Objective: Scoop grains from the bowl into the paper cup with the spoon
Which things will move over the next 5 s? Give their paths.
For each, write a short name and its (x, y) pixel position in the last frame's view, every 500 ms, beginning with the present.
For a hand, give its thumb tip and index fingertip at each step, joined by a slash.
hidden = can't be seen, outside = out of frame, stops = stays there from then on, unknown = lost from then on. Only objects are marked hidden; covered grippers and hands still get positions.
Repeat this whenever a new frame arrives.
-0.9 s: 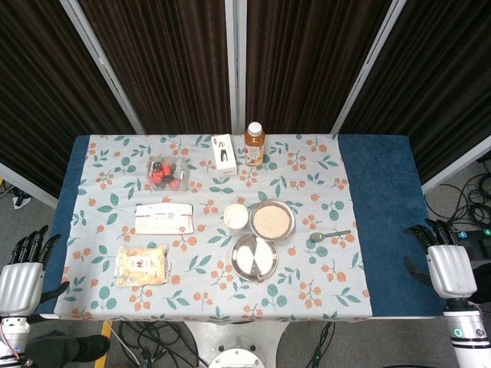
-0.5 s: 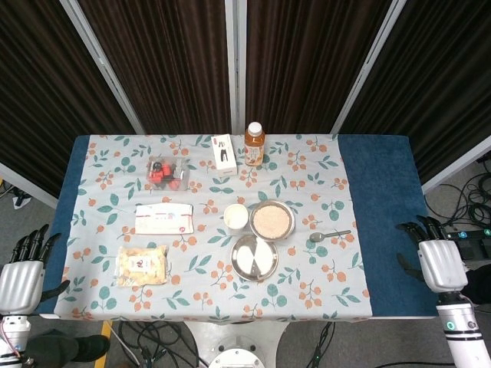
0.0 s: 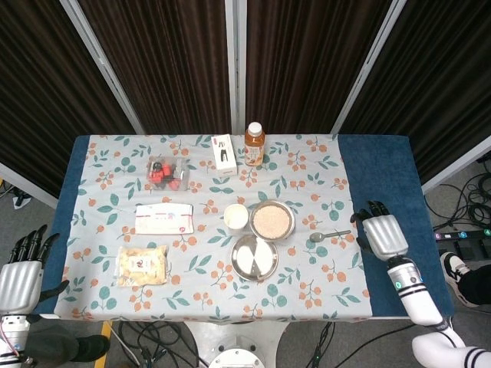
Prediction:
metal spoon: (329, 235) (329, 235) (329, 235) (330, 236) (331, 234) (322, 219) (299, 208) (283, 205) (278, 207) (279, 209) (282, 205)
right robot hand: (357, 238)/(351, 221) (339, 239)/(335, 228) (337, 238)/(333, 229) (336, 237)/(331, 230) (336, 235)/(332, 228) (325, 219)/(320, 211) (301, 208)/(295, 199) (285, 205)/(278, 196) (280, 205)/(273, 197) (281, 207)/(274, 199) (286, 205)/(278, 196)

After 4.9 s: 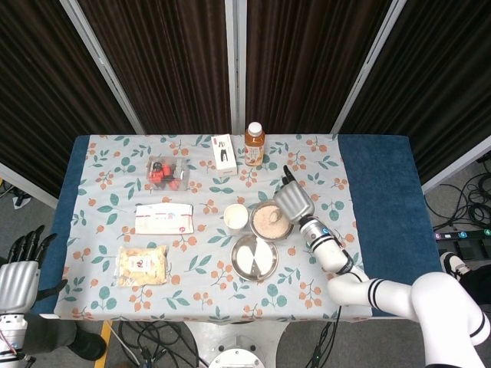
metal spoon: (285, 206) (269, 202) (251, 198) (240, 196) (235, 199) (237, 199) (253, 212) (264, 251) (260, 257) stops
right robot hand: (288, 206)/(282, 197) (274, 201)/(265, 191) (255, 196)/(246, 190) (244, 192)/(237, 189) (239, 194)/(231, 192) (241, 196)/(233, 192) (254, 212)/(245, 204) (269, 249)/(259, 238) (264, 259)/(255, 248) (265, 258)/(254, 244) (366, 240)/(361, 208)

